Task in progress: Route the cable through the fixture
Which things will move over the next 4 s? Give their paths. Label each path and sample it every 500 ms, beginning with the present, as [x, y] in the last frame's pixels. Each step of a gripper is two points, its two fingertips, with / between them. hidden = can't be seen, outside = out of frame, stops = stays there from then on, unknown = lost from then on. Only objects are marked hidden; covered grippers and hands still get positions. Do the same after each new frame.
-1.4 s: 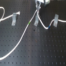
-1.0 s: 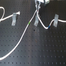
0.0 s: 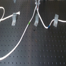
white cable with colored marks: [29, 22] [29, 22] [29, 23] [28, 23] [28, 24] [27, 24] [26, 25] [25, 26] [24, 26]
robot gripper: [37, 10]/[38, 10] [37, 10]/[38, 10] [37, 10]/[38, 10] [36, 11]/[37, 10] [36, 12]/[37, 11] [35, 12]/[36, 12] [35, 14]/[36, 13] [34, 15]/[35, 15] [33, 17]/[34, 17]

